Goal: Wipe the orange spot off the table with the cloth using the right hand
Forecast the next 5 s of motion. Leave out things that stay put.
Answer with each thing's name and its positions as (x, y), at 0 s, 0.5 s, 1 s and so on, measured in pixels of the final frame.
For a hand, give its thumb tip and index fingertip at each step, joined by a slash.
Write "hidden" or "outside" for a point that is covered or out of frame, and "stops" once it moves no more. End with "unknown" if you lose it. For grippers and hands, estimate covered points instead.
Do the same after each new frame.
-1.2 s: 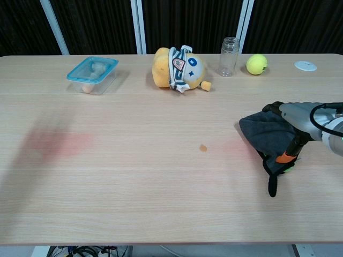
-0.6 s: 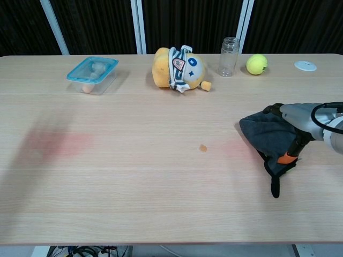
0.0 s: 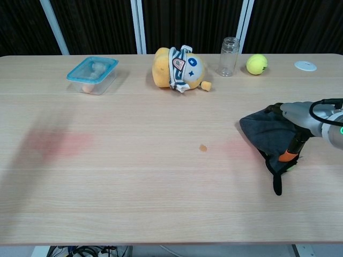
dark grey and green cloth: (272, 141) (277, 137) (270, 132) (230, 139) (195, 154) (200, 155) (252, 140) (249, 146) (209, 159) (207, 146) (245, 129)
right robot hand: (279, 159)/(265, 112) (277, 141)/(269, 119) (267, 127)/(260, 117) (226, 131)/(219, 124) (193, 146)/(185, 139) (200, 149)/(192, 140) (252, 135)/(245, 126) (247, 139)/(240, 131) (206, 150)/(198, 141) (206, 136)/(199, 127) (247, 121)/(240, 114)

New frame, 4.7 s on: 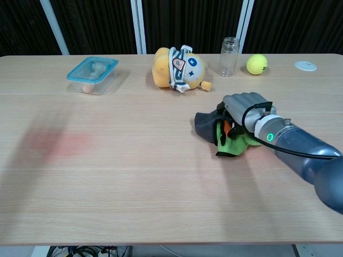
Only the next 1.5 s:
dark grey and green cloth: (226, 132) (258, 128) (219, 156) (287, 120)
right robot hand: (225, 122)/(218, 115) (261, 121)/(254, 113) (221, 147)/(212, 139) (302, 106)/(290, 98)

